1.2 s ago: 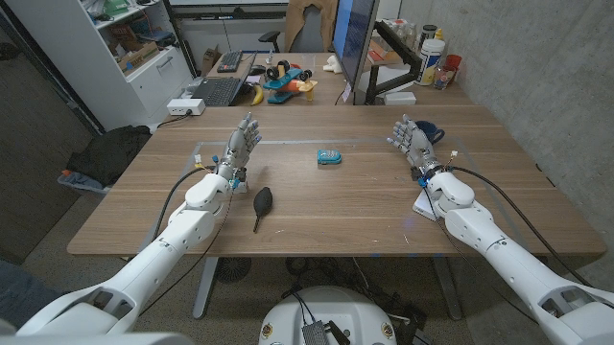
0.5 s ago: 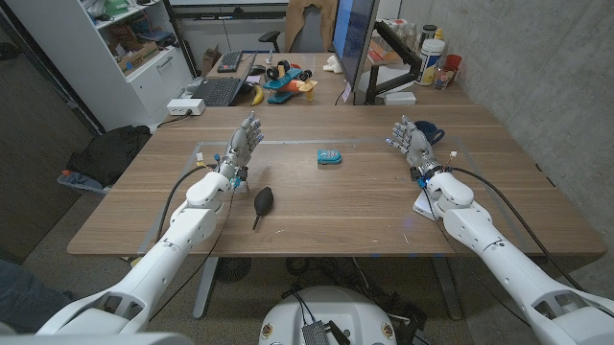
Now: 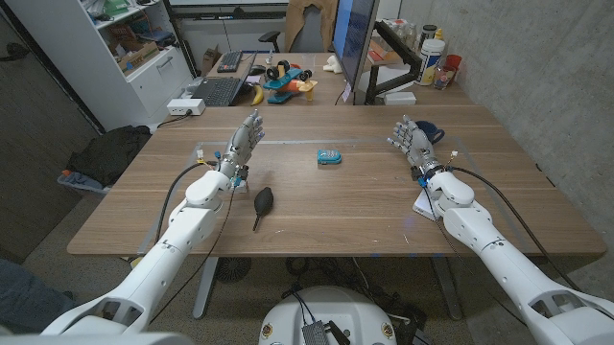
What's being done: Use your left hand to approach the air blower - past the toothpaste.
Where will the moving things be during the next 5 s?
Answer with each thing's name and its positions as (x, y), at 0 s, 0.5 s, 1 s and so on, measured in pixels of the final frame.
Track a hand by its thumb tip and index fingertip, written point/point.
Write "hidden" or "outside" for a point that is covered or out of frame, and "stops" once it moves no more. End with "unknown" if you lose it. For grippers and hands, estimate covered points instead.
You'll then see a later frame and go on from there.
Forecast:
left robot hand: (263, 133)/(257, 110) (260, 133)/(258, 111) (258, 133)/(258, 113) (255, 133)/(257, 116) (253, 132)/(257, 117) (255, 127)/(257, 116) (258, 122)/(257, 115) (261, 124)/(258, 116) (264, 127)/(259, 118) (265, 133)/(260, 122) (266, 138)/(259, 125)

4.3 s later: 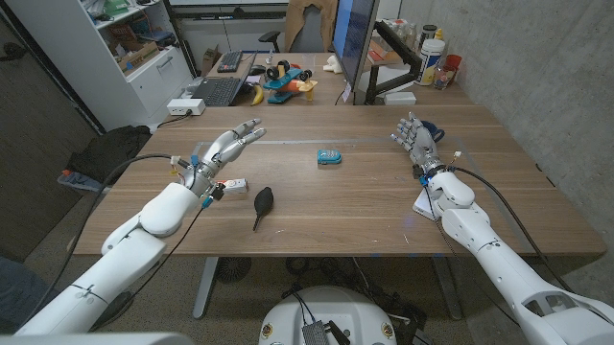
left robot hand: (265, 130)/(260, 121) (266, 136)/(260, 124) (266, 142)/(259, 127) (267, 146)/(260, 130) (268, 150)/(261, 132) (269, 154)/(262, 135) (271, 160)/(263, 138) (272, 166)/(264, 143) (274, 172)/(266, 147) (275, 178)/(268, 152) (276, 184)/(270, 158)

